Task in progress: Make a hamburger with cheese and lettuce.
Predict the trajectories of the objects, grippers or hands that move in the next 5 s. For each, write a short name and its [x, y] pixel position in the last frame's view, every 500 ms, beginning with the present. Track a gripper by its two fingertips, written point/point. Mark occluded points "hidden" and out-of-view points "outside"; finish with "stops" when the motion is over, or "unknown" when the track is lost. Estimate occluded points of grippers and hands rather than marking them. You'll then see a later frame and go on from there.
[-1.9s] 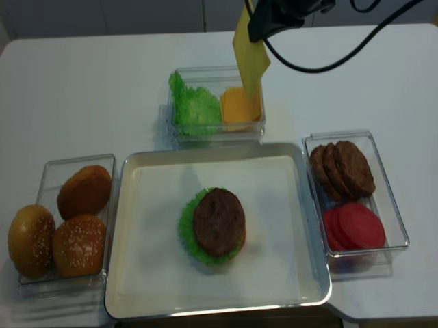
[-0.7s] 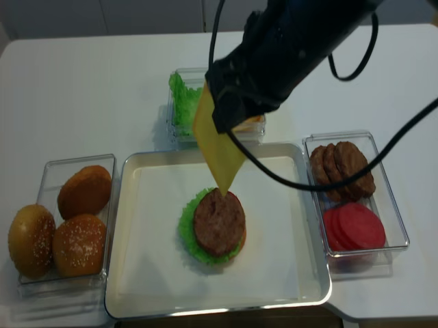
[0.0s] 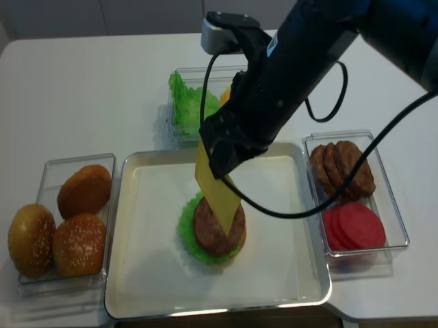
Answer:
yellow cheese slice: [217, 184] [210, 202] [209, 205] [208, 209] [208, 211] [208, 211] [208, 211] [209, 212] [211, 211] stops
black robot gripper: [216, 178]/[219, 175] [208, 196]/[211, 192] [207, 199]/[210, 196] [206, 203]/[209, 199] [206, 204]/[209, 201] [206, 205]/[208, 201] [205, 205]/[208, 201] [207, 206]/[210, 202] [211, 202]/[214, 198] [214, 197]/[216, 193] [214, 198]/[217, 194]

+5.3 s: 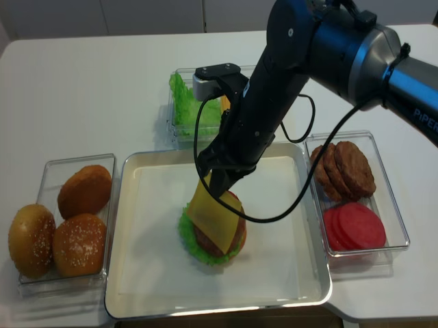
black robot gripper: [215, 198]/[218, 195] [212, 198]/[229, 187] [215, 192]/[242, 174] [235, 167]/[263, 149] [267, 149]/[291, 131] [336, 153]/[339, 134] [404, 156]/[387, 138] outside outside outside outside

